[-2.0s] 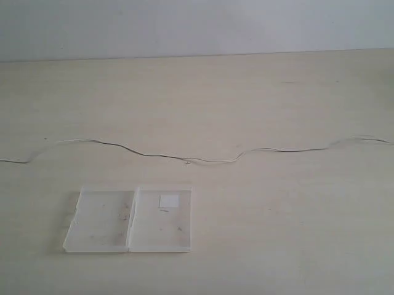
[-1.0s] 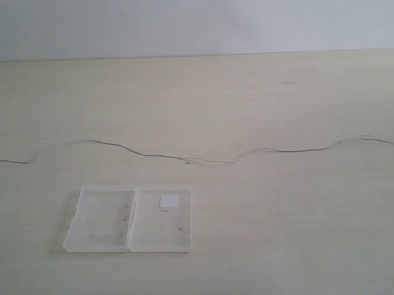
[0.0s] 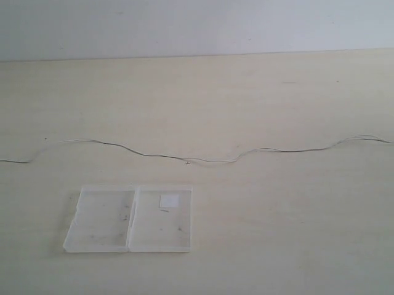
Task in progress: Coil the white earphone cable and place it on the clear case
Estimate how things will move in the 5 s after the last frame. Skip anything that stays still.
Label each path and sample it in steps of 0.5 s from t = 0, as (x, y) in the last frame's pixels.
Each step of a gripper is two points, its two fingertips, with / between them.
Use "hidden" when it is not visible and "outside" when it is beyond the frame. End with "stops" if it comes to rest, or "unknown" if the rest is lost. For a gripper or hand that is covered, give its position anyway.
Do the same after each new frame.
robot's right gripper: outside outside outside (273, 25)/(278, 23) (307, 21)/(319, 7) (345, 55)/(352, 39) (277, 110)/(278, 85) (275, 145)/(270, 122) (239, 150)/(238, 128) (230, 139)/(235, 117) (266, 161)/(272, 141)

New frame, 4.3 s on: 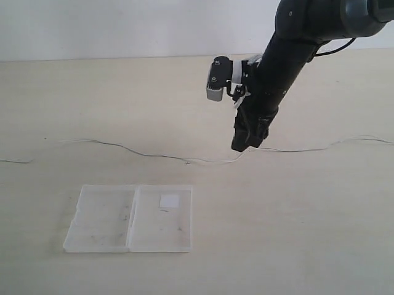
white earphone cable: (206, 160) (206, 160) (206, 160) (206, 160) (206, 160) (206, 160) (206, 160) (206, 159) (208, 141) (215, 103) (223, 86)
robot's right gripper: (240, 151)/(242, 130) (261, 154)/(266, 133) (257, 168)/(260, 146) (243, 159)/(245, 136) (230, 162)/(231, 139) (229, 172)/(229, 150) (233, 170)/(231, 153) (232, 170)/(231, 162) (226, 153)/(226, 152) (214, 64)/(214, 63) outside

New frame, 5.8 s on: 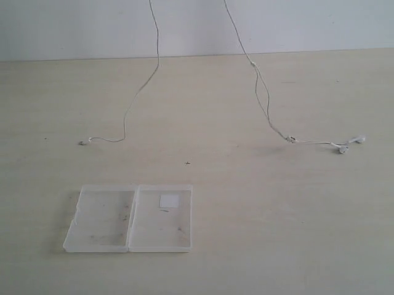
white earphone cable: (233, 89) (206, 86) (190, 93) (204, 93) (219, 93) (234, 92) (231, 90) (220, 96) (217, 98) (215, 100) (212, 102)
robot's left gripper: outside outside outside outside outside outside outside (11, 21)/(40, 25) (111, 27)/(136, 44) (158, 52)/(183, 71) (161, 44)/(186, 62)

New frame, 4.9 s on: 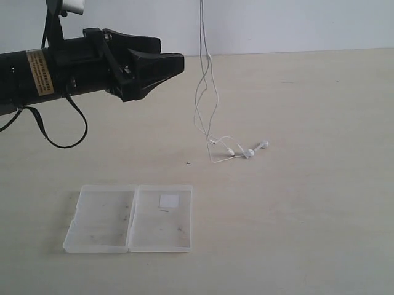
robot's left gripper: (161, 44)/(186, 62) (165, 43)/(191, 61) (181, 58)/(208, 78) (204, 45)/(243, 69) (208, 44)/(247, 62) (218, 47)/(246, 60) (216, 55)/(249, 71) (216, 57)/(249, 73) (215, 56)/(249, 73) (215, 58)/(245, 67) (222, 54)/(253, 65)

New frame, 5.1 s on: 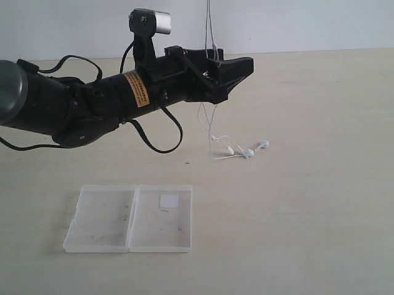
white earphone cable: (215, 98) (216, 98) (219, 98) (216, 96) (211, 95) (211, 94) (220, 88) (231, 89) (232, 100) (233, 111) (230, 111)
robot's left gripper: (222, 54)/(253, 65) (227, 57)/(245, 64) (229, 60)/(245, 67) (232, 61)/(232, 61) (222, 64)/(222, 64) (222, 64)/(222, 65) (217, 56)/(217, 56) (213, 57)/(213, 57) (213, 66)/(213, 66) (212, 77)/(212, 77) (216, 60)/(216, 60)
robot's right gripper: outside outside outside outside outside outside outside (319, 12)/(320, 12) (319, 53)/(320, 53) (315, 86)/(316, 86) (308, 105)/(309, 105)

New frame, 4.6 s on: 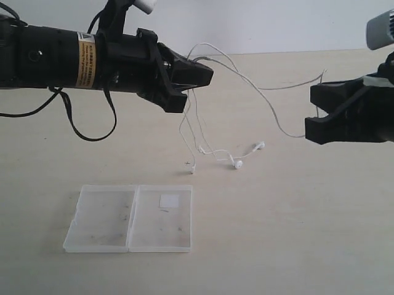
white earphone cable: (231, 113) (230, 111) (228, 108) (228, 110) (229, 110) (229, 108) (229, 111) (222, 114) (215, 118) (210, 120) (211, 119)
robot's left gripper: (212, 77)/(212, 77) (216, 60)/(216, 60) (213, 66)/(214, 66) stops
robot's right gripper: (313, 93)/(313, 92) (307, 107)/(308, 107) (304, 65)/(305, 65) (311, 111)/(311, 111) (308, 81)/(308, 80) (308, 96)/(309, 96) (308, 97)/(309, 97) (304, 99)/(314, 96) (301, 93)/(326, 85) (294, 93)/(335, 81) (306, 76)/(350, 62)

